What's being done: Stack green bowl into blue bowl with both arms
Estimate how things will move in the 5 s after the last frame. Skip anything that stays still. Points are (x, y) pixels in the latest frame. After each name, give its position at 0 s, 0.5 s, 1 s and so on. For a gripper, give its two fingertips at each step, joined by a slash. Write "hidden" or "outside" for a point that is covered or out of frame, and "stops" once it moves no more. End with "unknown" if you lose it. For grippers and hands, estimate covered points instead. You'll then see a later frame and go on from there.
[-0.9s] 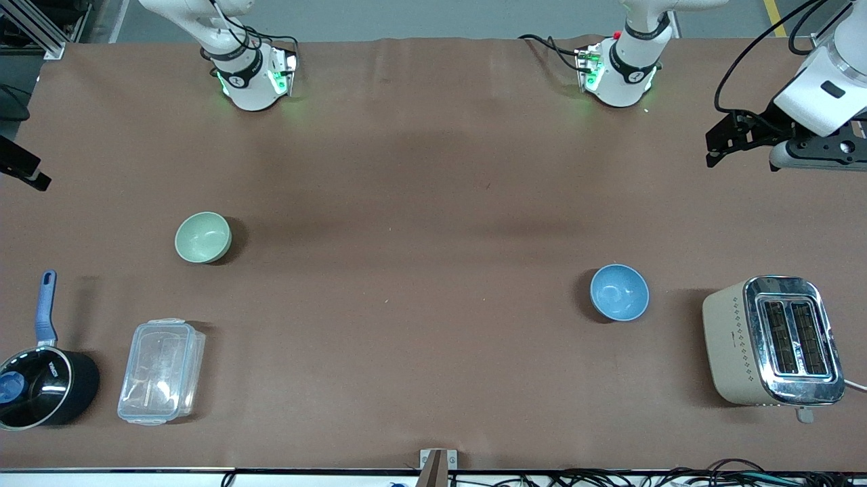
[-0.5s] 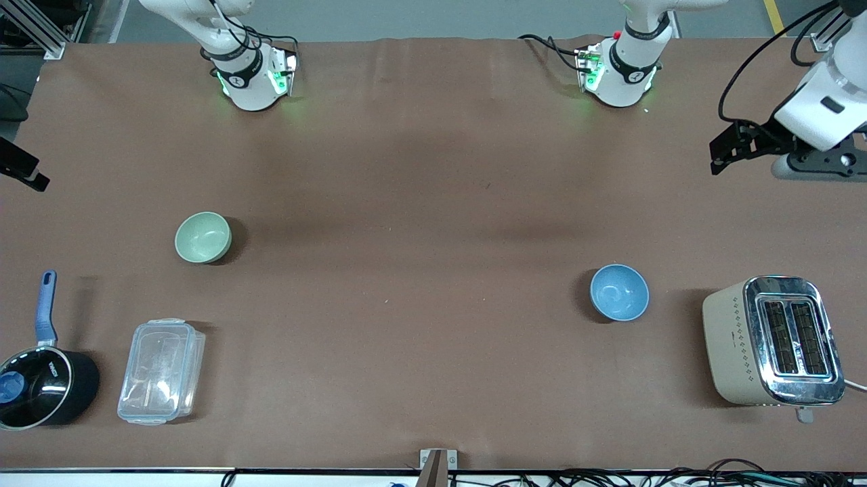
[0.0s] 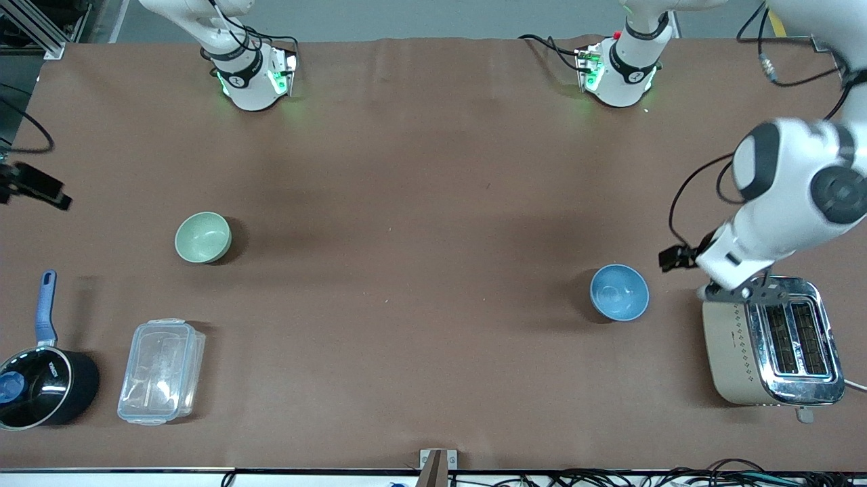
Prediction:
green bowl: (203, 238) (203, 238) (203, 238) (203, 238) (204, 240) (206, 251) (208, 262) (288, 253) (373, 239) (405, 234) (408, 235)
blue bowl: (619, 292) (619, 292) (619, 292) (590, 291) (541, 285) (481, 264) (422, 243) (410, 239) stops
robot's left gripper: (665, 270)/(710, 272) (639, 294)/(676, 295) (636, 296)/(652, 297) (630, 298)/(632, 298) (558, 288)/(560, 288) (476, 256)/(478, 256) (433, 239)/(435, 239) (441, 261)/(466, 261) (578, 283)/(627, 277) (689, 238)/(748, 233) (725, 217)/(785, 214)
robot's right gripper: (12, 201)/(68, 207) (116, 259)/(157, 261) (142, 253)/(178, 253) (156, 249)/(189, 249) (170, 248)/(184, 249) (177, 251)/(179, 251) (177, 259)/(178, 259) (266, 243)/(268, 244) (353, 225)/(355, 226) (387, 222)/(388, 223) (390, 222)/(392, 223)

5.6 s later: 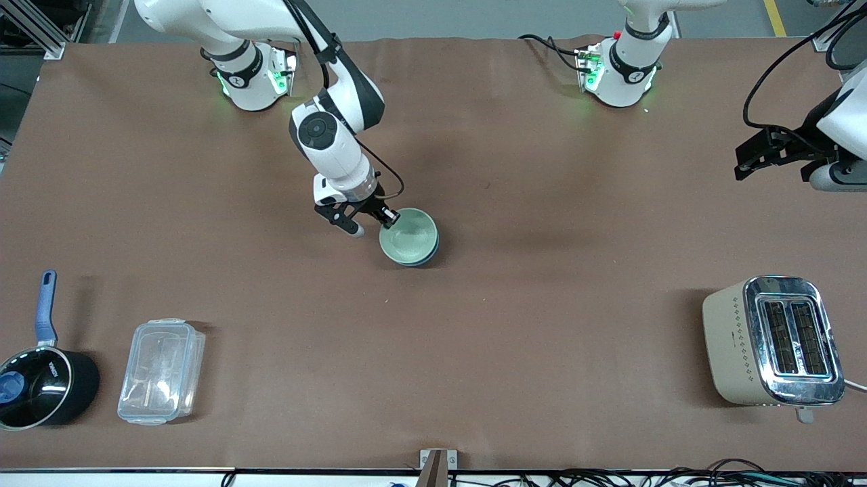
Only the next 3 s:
robot's right gripper: (387, 224)/(389, 225) (386, 223)/(391, 226) (351, 221)/(375, 237) (239, 224)/(276, 238) (134, 201)/(179, 212) (33, 177)/(86, 185) outside/(46, 172)

